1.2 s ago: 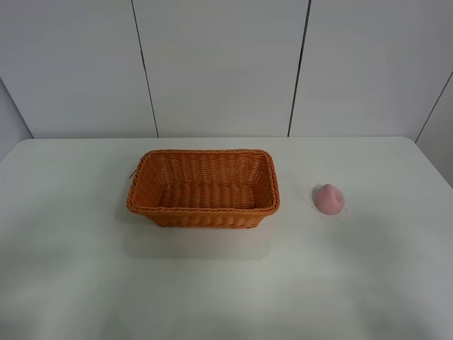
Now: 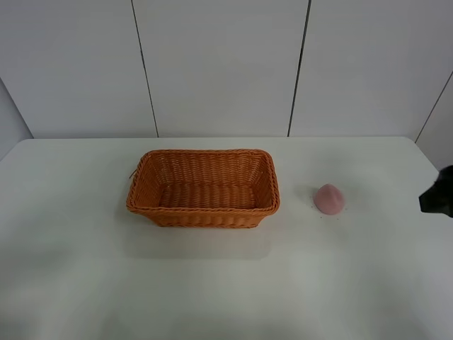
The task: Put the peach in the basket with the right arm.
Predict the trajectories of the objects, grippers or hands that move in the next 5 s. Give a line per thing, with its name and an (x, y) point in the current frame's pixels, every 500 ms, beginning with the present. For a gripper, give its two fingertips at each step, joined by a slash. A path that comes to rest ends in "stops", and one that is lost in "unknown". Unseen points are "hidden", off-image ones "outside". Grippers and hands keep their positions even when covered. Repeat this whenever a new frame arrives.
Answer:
pink peach: (329, 199) (329, 199) (329, 199) (329, 199) (329, 199) (332, 187) (336, 170) (340, 152) (342, 118) (269, 133) (222, 170)
black robot gripper: (423, 211)/(452, 212) (364, 175)/(416, 175) (337, 169)/(380, 168) (329, 177)/(369, 177) (319, 186)/(358, 183) (321, 180)/(353, 176) (328, 168)/(350, 162) (335, 155)/(348, 148) (337, 124)/(349, 115) (264, 137)/(276, 128) (219, 173)/(227, 165)

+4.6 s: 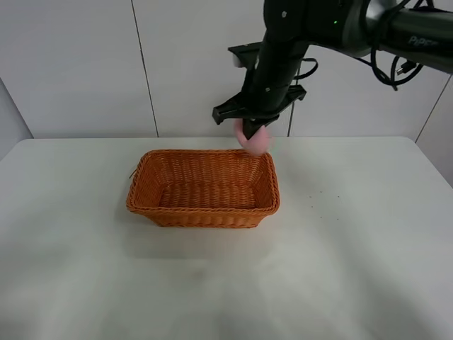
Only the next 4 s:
pink peach: (252, 136) (215, 179) (204, 191) (200, 195) stops
black robot gripper: (248, 140)/(260, 131) (212, 181)/(219, 173) (202, 167)/(220, 157) (198, 140)/(231, 127) (223, 122)/(263, 110) (278, 113)/(320, 106) (329, 105)/(372, 103) outside outside

